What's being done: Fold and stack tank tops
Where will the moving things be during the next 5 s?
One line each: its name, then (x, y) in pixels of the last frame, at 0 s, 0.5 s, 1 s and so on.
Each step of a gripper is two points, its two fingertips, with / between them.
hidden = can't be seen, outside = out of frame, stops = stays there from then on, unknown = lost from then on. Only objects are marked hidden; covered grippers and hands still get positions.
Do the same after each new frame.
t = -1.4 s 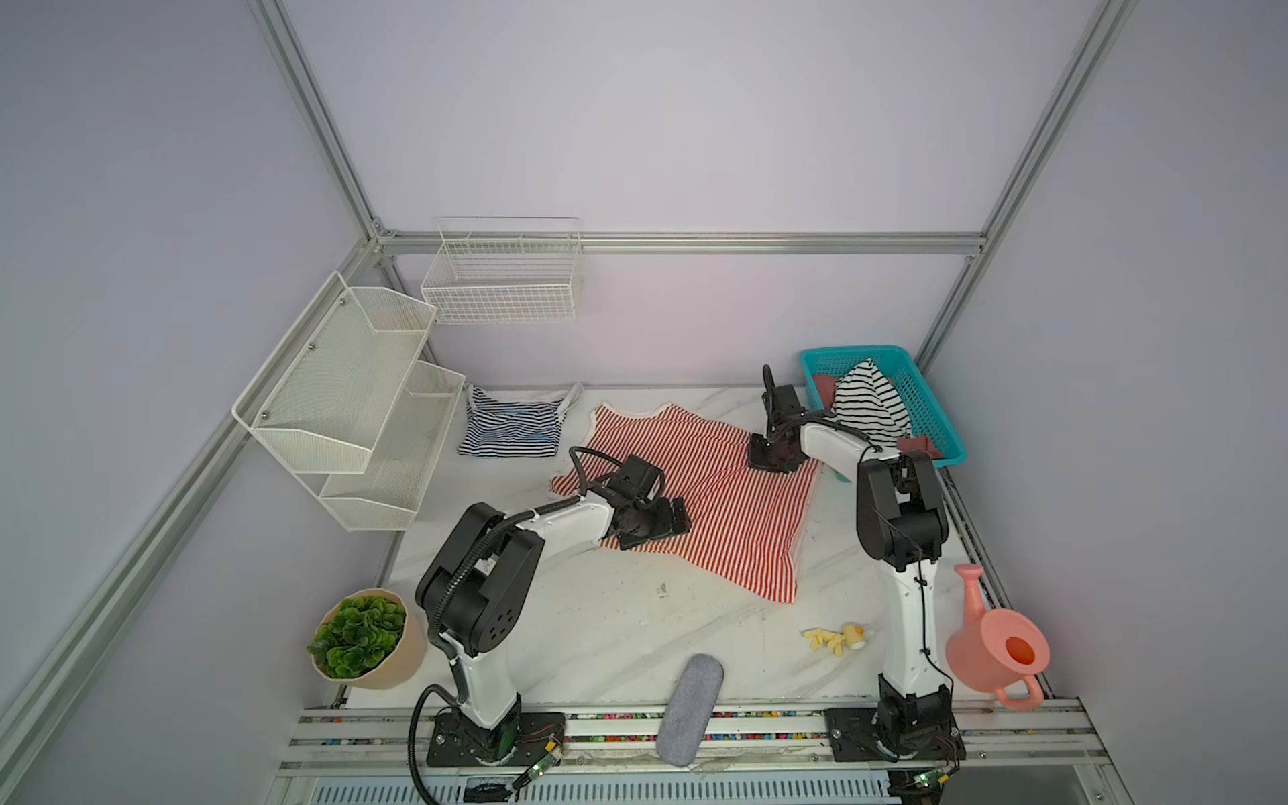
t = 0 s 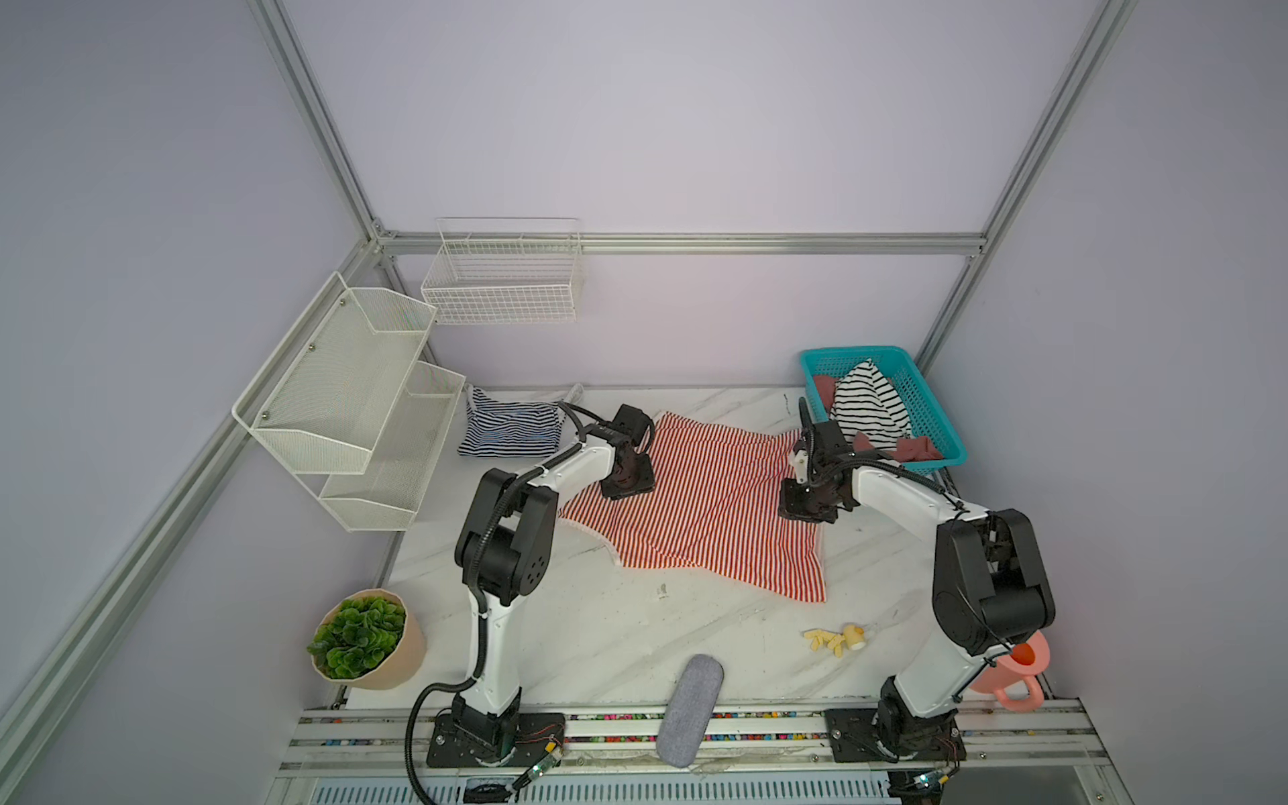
left gripper: (652, 489)/(644, 485) (637, 499)/(629, 494) (622, 509)/(614, 504) (614, 523)/(606, 516) (635, 550)/(630, 539) (656, 578)/(653, 563) (657, 582)/(655, 566) (654, 578)/(652, 564) (652, 575)/(650, 566) (650, 572)/(648, 568) (644, 578)/(642, 574)
right gripper: (781, 517)/(781, 507) (776, 510)/(776, 500) (771, 503)/(771, 493) (770, 501)/(770, 490) (788, 519)/(788, 506) (805, 538)/(805, 522) (811, 553)/(811, 537) (809, 559)/(809, 544) stops

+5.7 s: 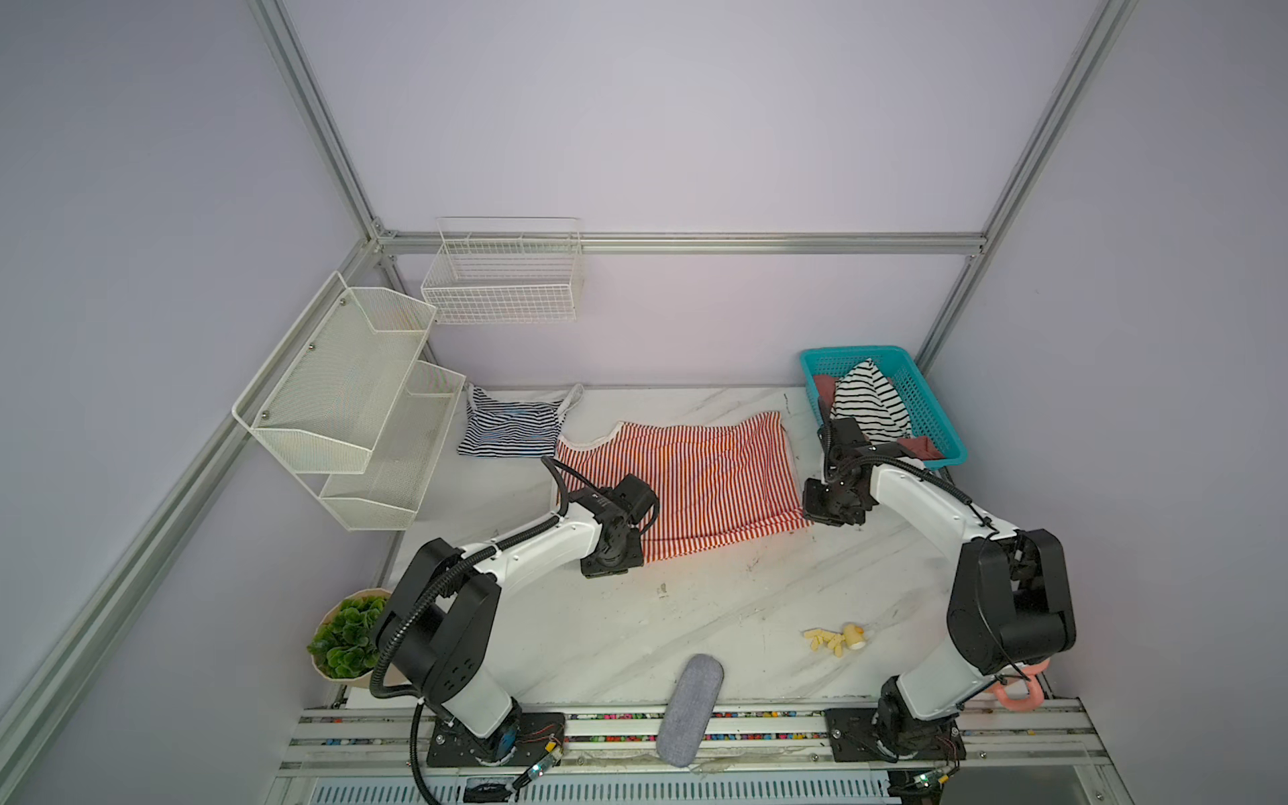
left gripper: (642, 563)/(640, 559) (642, 533)/(640, 529) (646, 511)/(644, 507) (650, 503)/(648, 499) (644, 495)/(642, 491) (634, 469)/(632, 457) (657, 476)/(657, 464) (661, 506)/(661, 495) (652, 524)/(652, 517) (642, 537)/(642, 531) (634, 549)/(634, 543)
right gripper: (803, 517)/(803, 513) (797, 503)/(797, 499) (799, 495)/(799, 491) (797, 491)/(797, 487) (795, 485)/(795, 481) (799, 465)/(799, 453) (796, 468)/(797, 456) (784, 491)/(786, 479) (780, 512)/(780, 503) (779, 533)/(779, 527) (783, 557)/(783, 551)

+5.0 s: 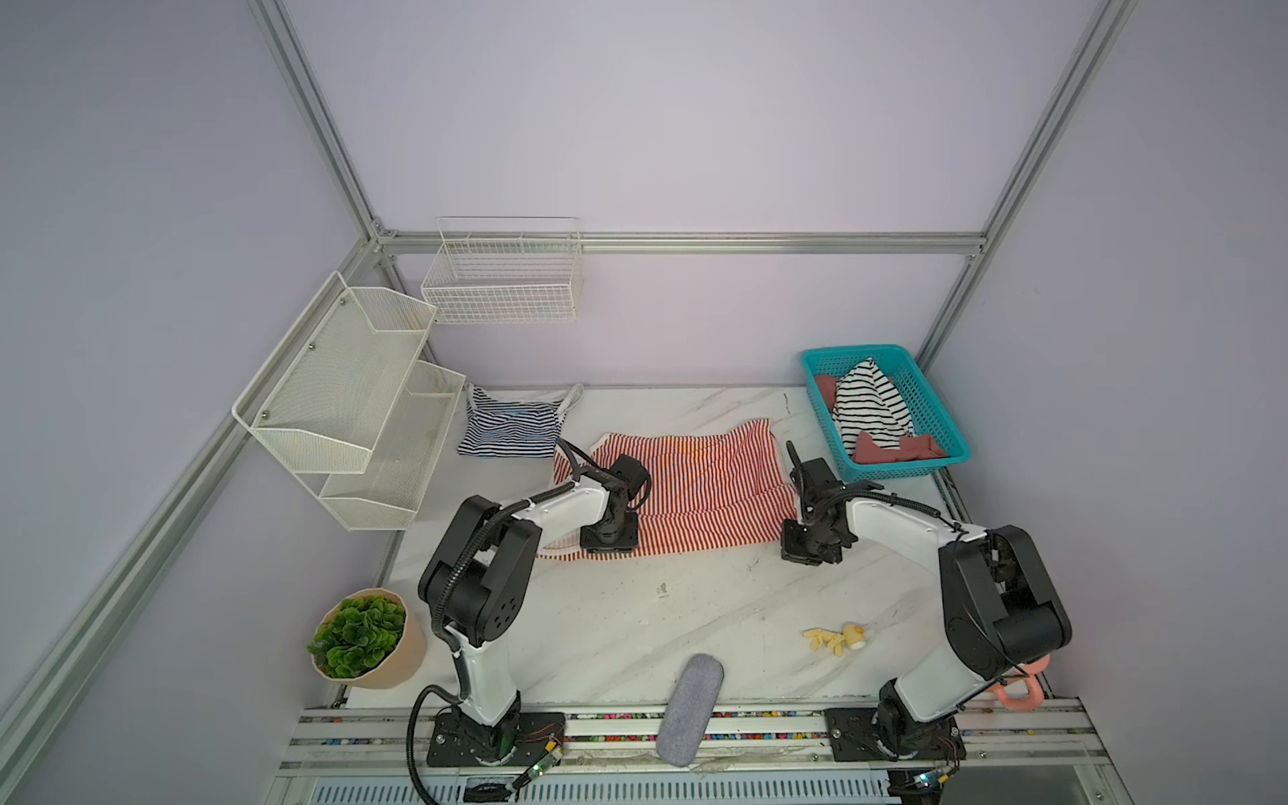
left gripper: (634, 549)/(634, 543) (636, 551)/(636, 545) (632, 557)/(632, 551) (625, 569)/(625, 563) (632, 552)/(632, 545) (648, 492)/(648, 483) (650, 464)/(650, 454) (648, 446)/(646, 434) (645, 443)/(644, 431) (642, 447)/(642, 437) (640, 445)/(640, 441)
right gripper: (783, 557)/(783, 551) (767, 527)/(767, 519) (771, 547)/(771, 541) (774, 560)/(774, 554) (773, 556)/(773, 548) (765, 507)/(763, 497) (776, 465)/(776, 454) (781, 449)/(782, 437) stops

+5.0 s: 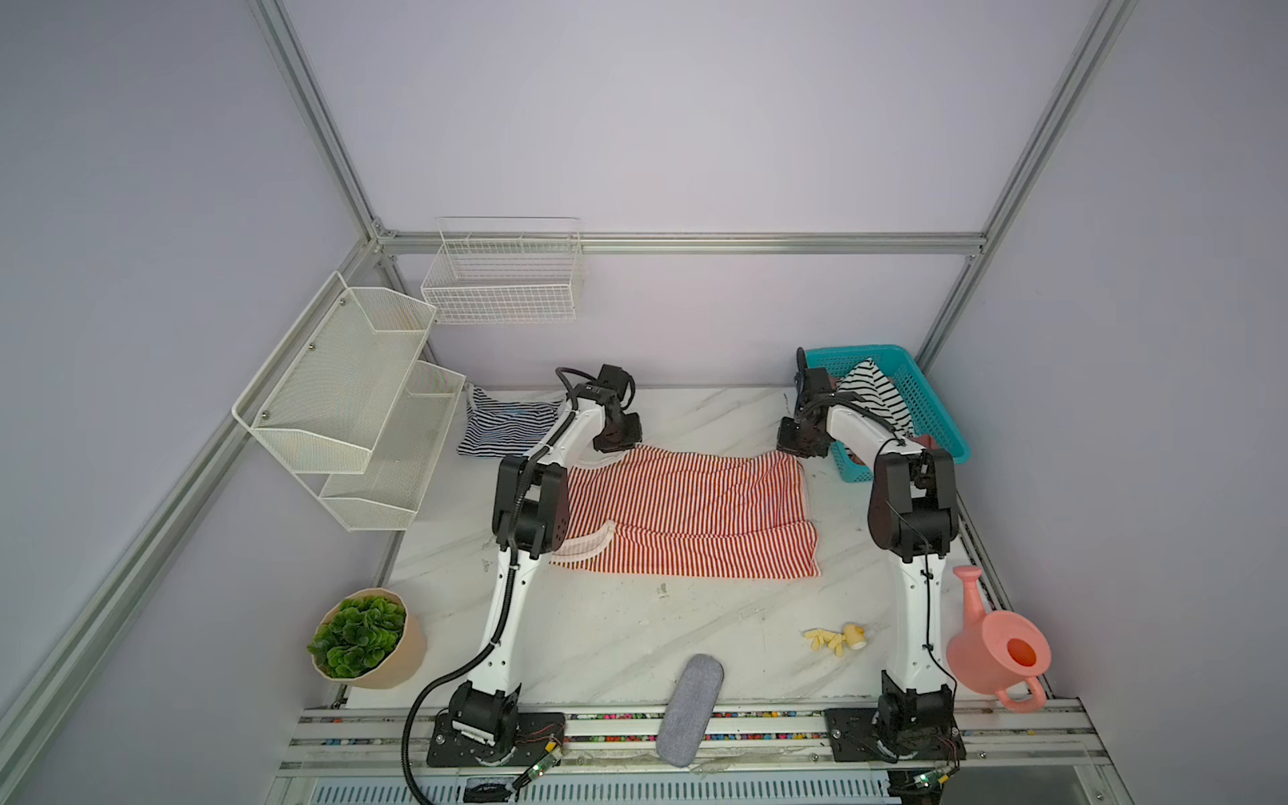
red and white striped tank top: (682, 517) (682, 517) (681, 513) (680, 517) (681, 525) (682, 528) (682, 529) (683, 529) (686, 528) (700, 519) (715, 508)
left gripper: (640, 445)/(640, 441) (640, 443)/(640, 439) (637, 434)/(637, 430) (632, 447)/(632, 443) (629, 473)/(629, 469) (629, 493)/(629, 488) (626, 498)/(627, 491) (632, 501)/(634, 491) (651, 507)/(653, 499) (662, 489)/(664, 482) (672, 462)/(674, 456)
right gripper: (777, 449)/(779, 445) (777, 451)/(779, 447) (784, 454)/(785, 450) (789, 468)/(789, 464) (794, 489)/(794, 485) (796, 508)/(797, 503) (801, 510)/(802, 502) (793, 502)/(793, 490) (763, 499)/(763, 490) (761, 501)/(761, 494) (770, 508)/(770, 502)

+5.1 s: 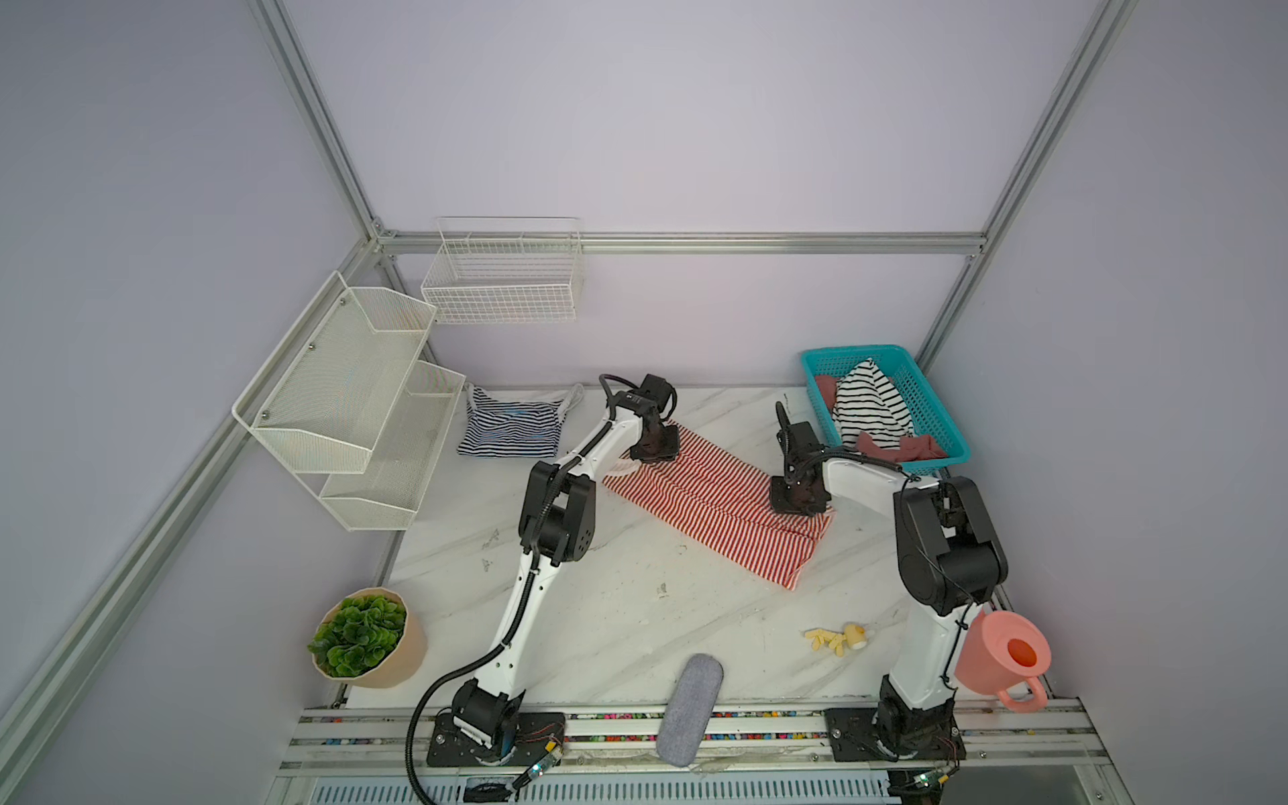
red and white striped tank top: (718, 505) (714, 503) (700, 503) (682, 502) stops
left gripper: (674, 457)/(676, 451) (680, 451)/(682, 445) (688, 449)/(690, 443) (693, 450)/(695, 444) (694, 431)/(698, 423) (679, 466)/(682, 454) (653, 546)/(654, 531) (643, 588)/(642, 572) (645, 596)/(644, 585) (643, 599)/(642, 595) (645, 615)/(644, 611)
right gripper: (773, 509)/(773, 503) (777, 545)/(775, 539) (742, 570)/(740, 563) (702, 582)/(701, 576) (687, 581)/(686, 571) (700, 579)/(699, 566) (719, 581)/(719, 566) (712, 590)/(717, 576) (713, 598)/(717, 587) (719, 600)/(720, 596) (726, 605)/(728, 601)

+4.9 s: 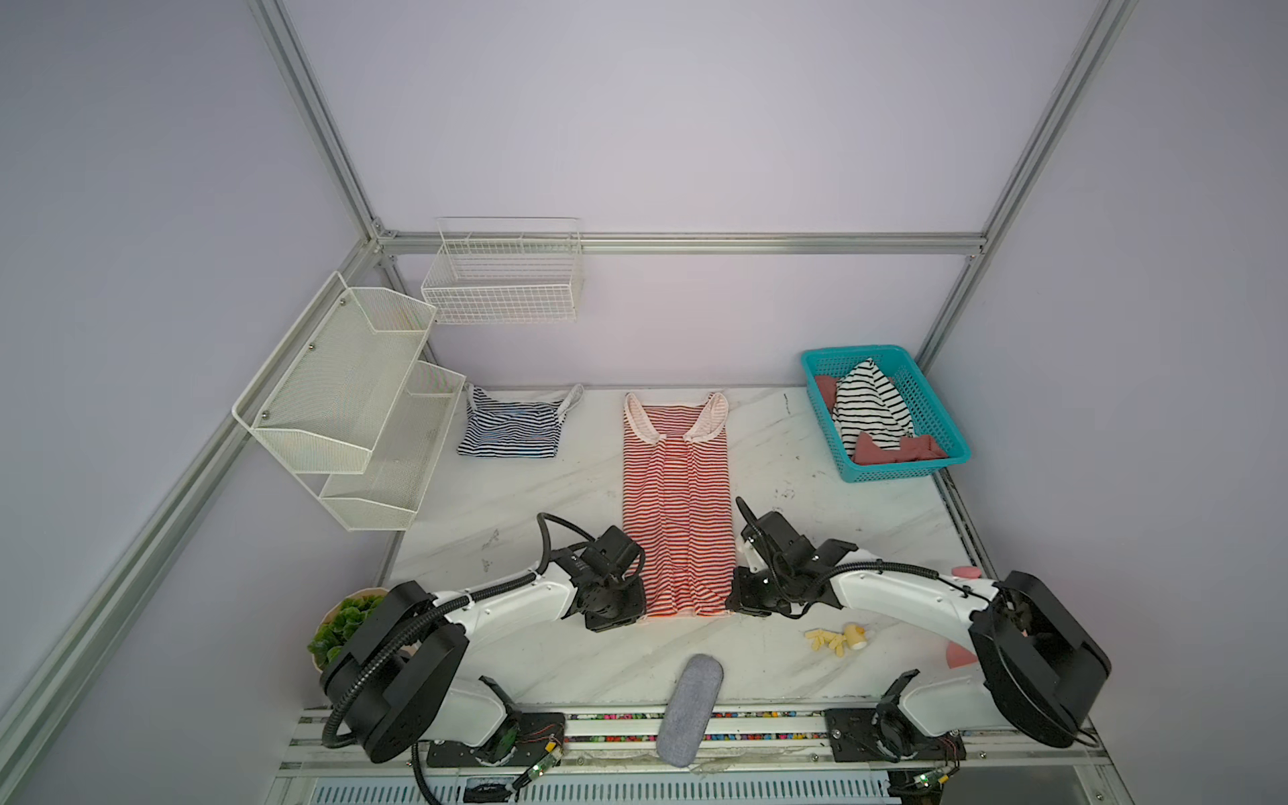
red and white striped tank top: (678, 507) (676, 509) (674, 495) (675, 485) (677, 477) stops
left gripper: (646, 614)/(644, 610) (642, 618)/(642, 614) (642, 580)/(642, 576) (644, 540)/(644, 536) (646, 505)/(646, 501) (647, 487)/(647, 483) (643, 481)/(643, 476) (636, 478)/(640, 469) (625, 473)/(635, 459) (616, 478)/(628, 459) (638, 504)/(648, 491)
right gripper: (727, 608)/(728, 604) (722, 594)/(724, 590) (712, 568)/(714, 563) (716, 532)/(718, 528) (719, 499)/(721, 495) (720, 480)/(722, 476) (717, 476)/(719, 472) (713, 470)/(714, 463) (721, 459)/(714, 448) (739, 466)/(727, 453) (744, 504)/(732, 491)

